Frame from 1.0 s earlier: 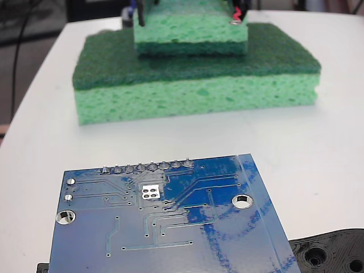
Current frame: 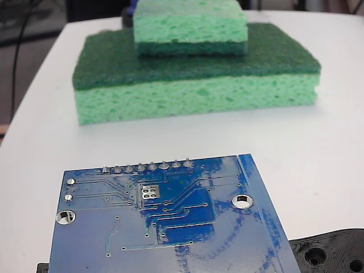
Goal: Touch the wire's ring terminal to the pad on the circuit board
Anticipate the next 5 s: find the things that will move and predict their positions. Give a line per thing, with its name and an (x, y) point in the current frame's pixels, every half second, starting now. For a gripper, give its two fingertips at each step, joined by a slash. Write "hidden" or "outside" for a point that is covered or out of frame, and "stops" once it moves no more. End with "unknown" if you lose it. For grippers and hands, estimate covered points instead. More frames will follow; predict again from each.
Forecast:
red wire with ring terminal: hidden hidden (186, 22) (179, 66) (169, 120) (158, 144) (155, 152) (156, 46) hidden hidden hidden
black robot gripper: outside outside (32, 59)/(192, 19) (31, 93)/(187, 50) (30, 133)/(177, 88) (30, 148)/(168, 107) (30, 155)/(166, 114) (11, 77)/(169, 36) outside outside outside

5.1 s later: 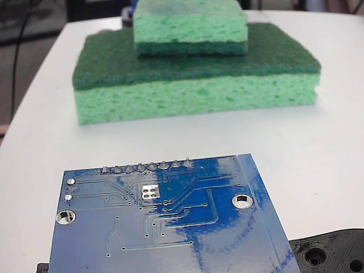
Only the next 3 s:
red wire with ring terminal: hidden (253, 5) (245, 12) (234, 14) stops
black robot gripper: outside (154, 20)/(250, 13) (148, 26)/(246, 17) (140, 27)/(239, 19) stops

